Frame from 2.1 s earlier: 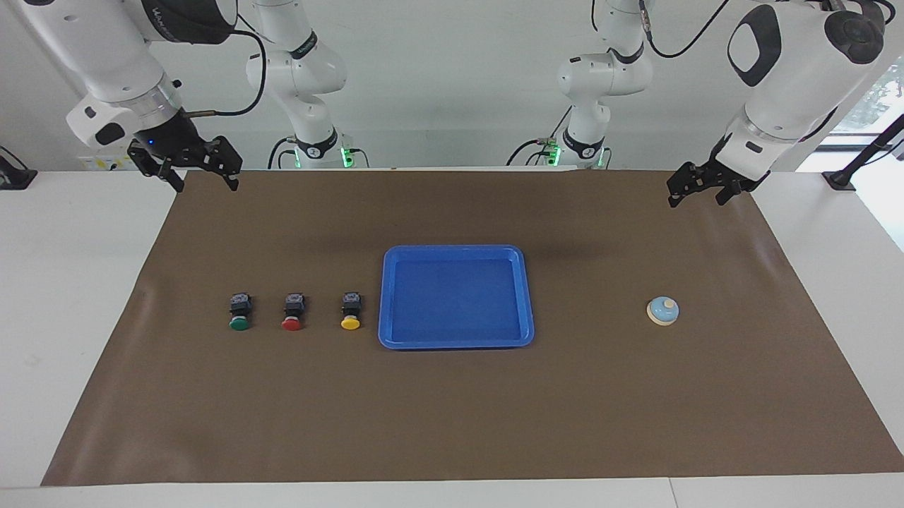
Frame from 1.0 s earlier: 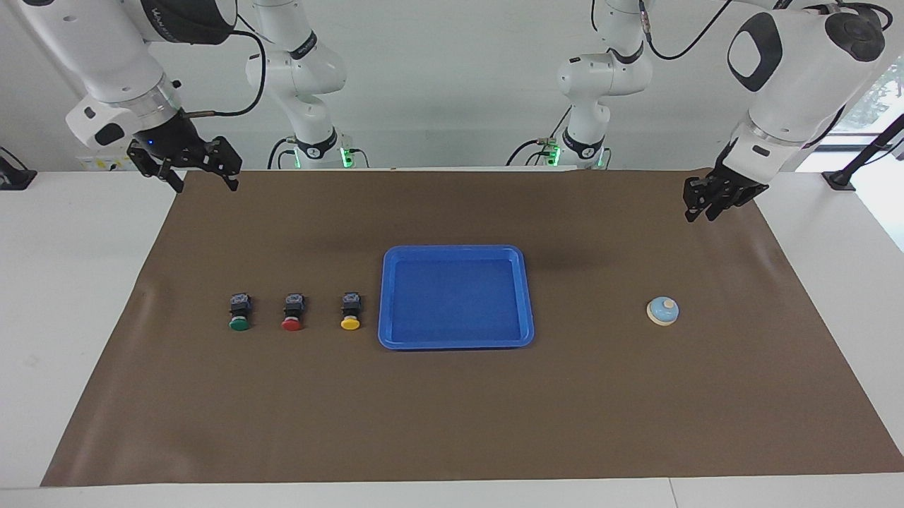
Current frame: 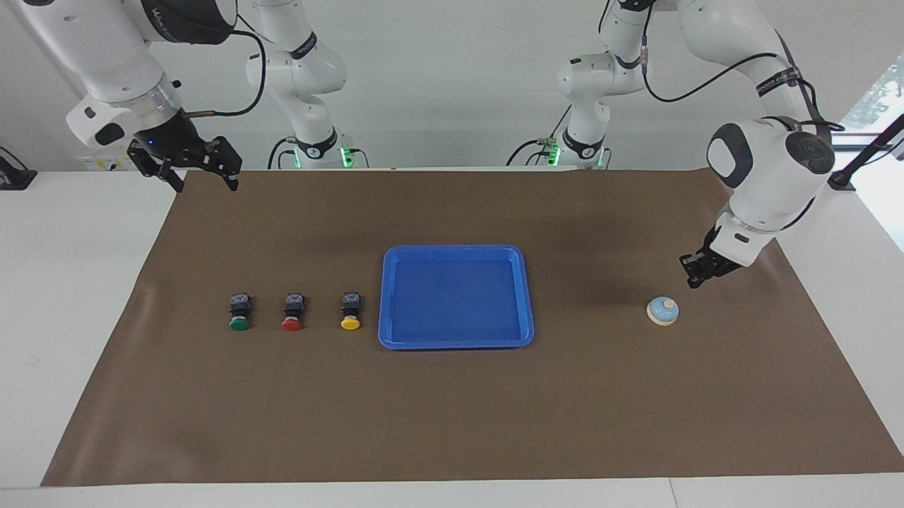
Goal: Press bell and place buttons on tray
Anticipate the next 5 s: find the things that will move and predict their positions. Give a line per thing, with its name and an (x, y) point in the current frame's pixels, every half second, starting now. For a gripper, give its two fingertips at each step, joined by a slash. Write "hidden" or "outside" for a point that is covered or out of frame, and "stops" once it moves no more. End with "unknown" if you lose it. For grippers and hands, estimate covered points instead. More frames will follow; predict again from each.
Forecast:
robot's left gripper: (696, 284)/(697, 284) (689, 296)/(690, 296) (682, 299)/(683, 299) (680, 301)/(680, 301) (676, 305)/(677, 305) (689, 291)/(690, 291) (715, 232)/(718, 232) (693, 195)/(732, 193) (687, 186)/(732, 184) (680, 181)/(725, 180) (679, 181)/(724, 180)
robot's right gripper: (181, 188)/(232, 186) (181, 188)/(232, 186) (181, 188)/(232, 186) (181, 188)/(232, 186) (181, 188)/(232, 186) (181, 188)/(232, 186) (182, 187)/(233, 185) (200, 197)/(251, 192) (302, 271)/(346, 268) (340, 307)/(371, 305) (349, 307)/(365, 305)

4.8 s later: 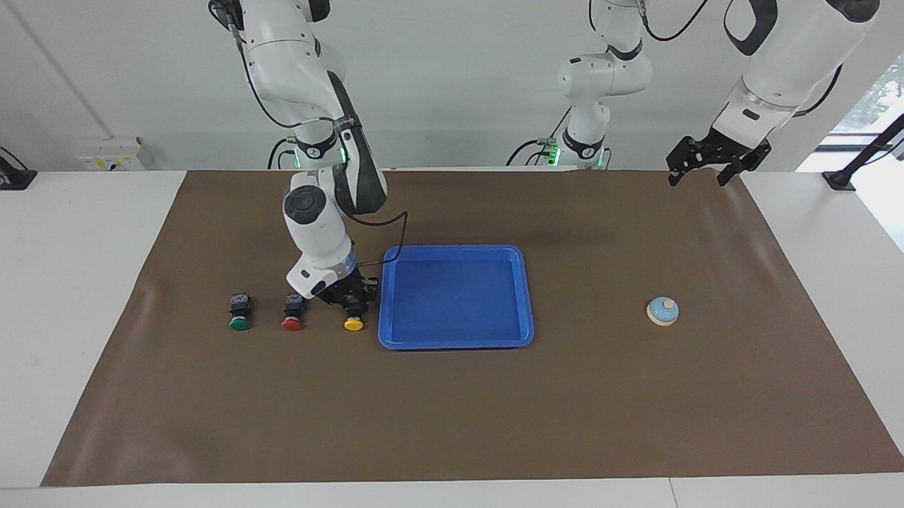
yellow push button: (353, 310) (387, 298) (428, 299) (425, 308) stops
red push button: (292, 312) (292, 312) (292, 312) (292, 312) (292, 312) (295, 312) (304, 311) (341, 303) (427, 285) (462, 292) (465, 300)
robot's right gripper: (348, 309)/(365, 308) (378, 295)/(395, 293) (428, 293)/(445, 293) (402, 301)/(431, 301) (299, 328)/(342, 322) (275, 318)/(316, 315) (283, 312)/(316, 310) (316, 306)/(334, 305) (424, 281)/(441, 282) (463, 290)/(480, 291) (442, 294)/(474, 298)

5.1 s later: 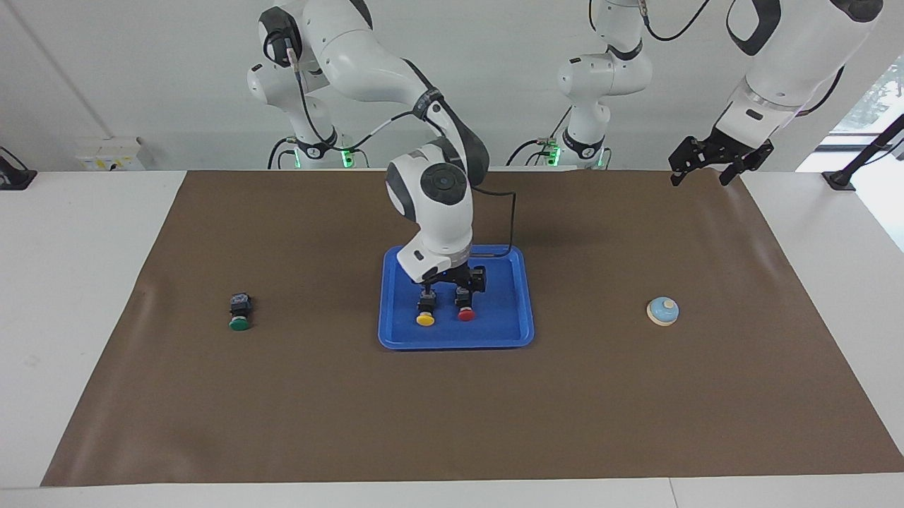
green push button: (240, 312) (240, 312) (240, 312) (253, 309) (358, 287) (460, 271) (508, 289) (503, 301) stops
robot's right gripper: (430, 292)/(468, 296) (278, 319)/(323, 316) (218, 323)/(260, 316) (228, 311)/(257, 306) (292, 300)/(310, 299) (454, 267)/(471, 268) (499, 287)/(515, 289) (475, 291)/(511, 295) (415, 231)/(461, 235) (292, 187)/(343, 184) (264, 187)/(315, 183)

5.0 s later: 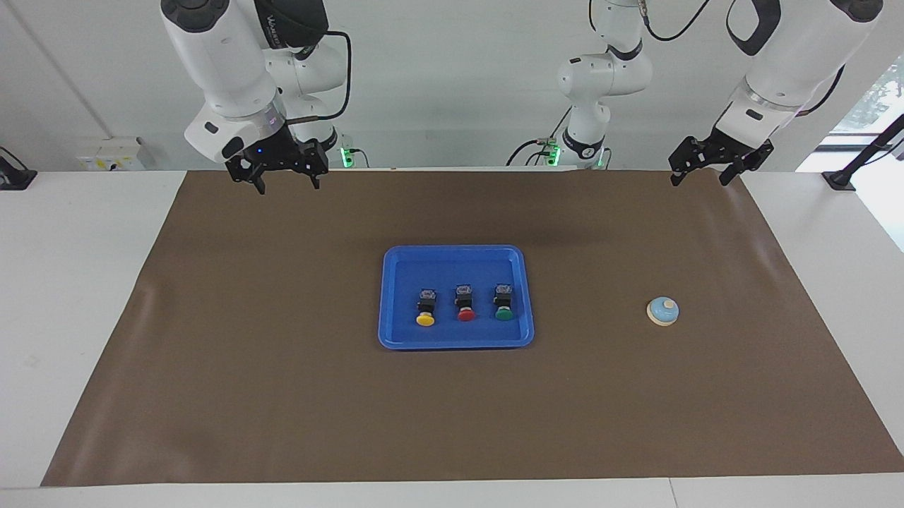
robot's right gripper: (264, 189)/(314, 184) (256, 192)/(306, 188) (250, 191)/(300, 186) (229, 193)/(279, 189) (224, 192)/(275, 187) (196, 191)/(247, 190) stops

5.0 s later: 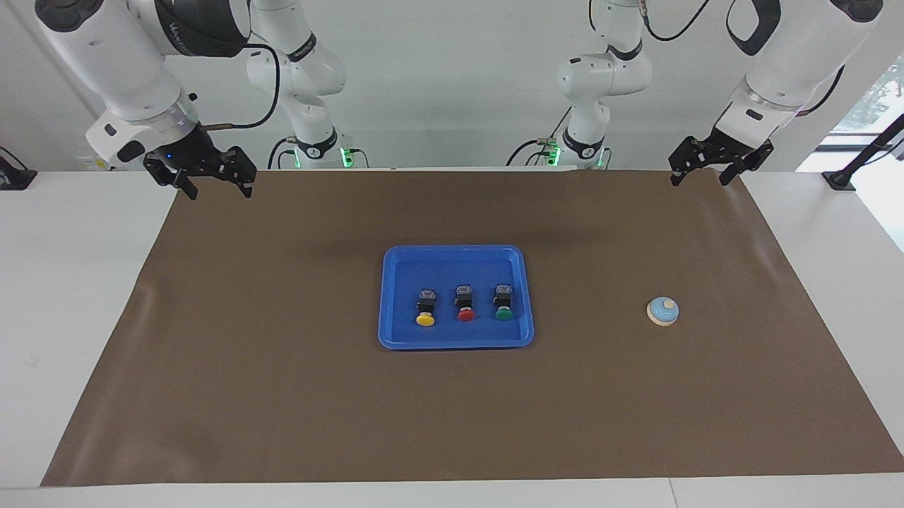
robot's left gripper: (679, 181)/(724, 180) (679, 181)/(724, 179) (688, 226)/(713, 225) (693, 270)/(694, 270) (690, 291)/(691, 291) (683, 303)/(684, 303) (680, 308)/(681, 308) (680, 309)/(680, 309) (716, 274)/(717, 274) (738, 204)/(739, 204) (705, 193)/(738, 191)

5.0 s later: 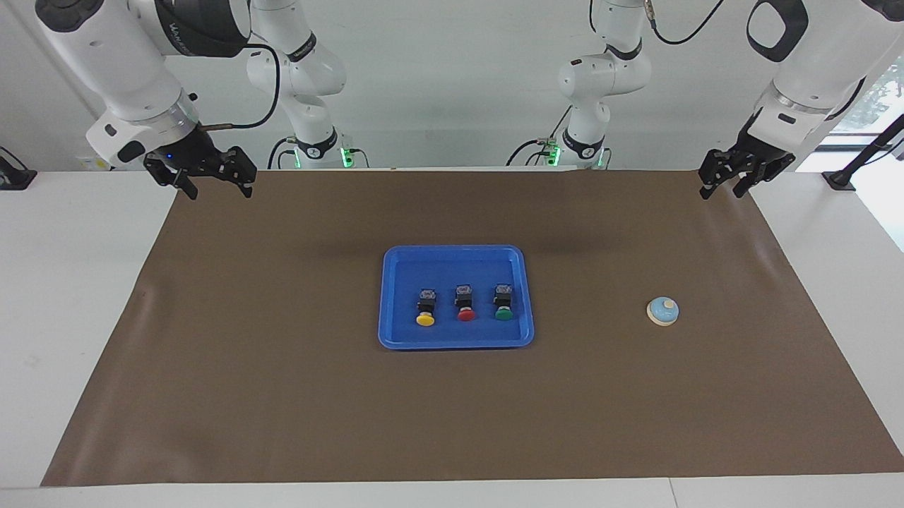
robot's left gripper: (708, 194)/(739, 192) (692, 188)/(736, 186) (686, 187)/(731, 187) (688, 186)/(733, 187) (688, 186)/(734, 186) (689, 186)/(735, 186) (691, 185)/(736, 186) (698, 183)/(744, 184) (693, 185)/(739, 187) (687, 185)/(733, 187) (684, 183)/(730, 185)

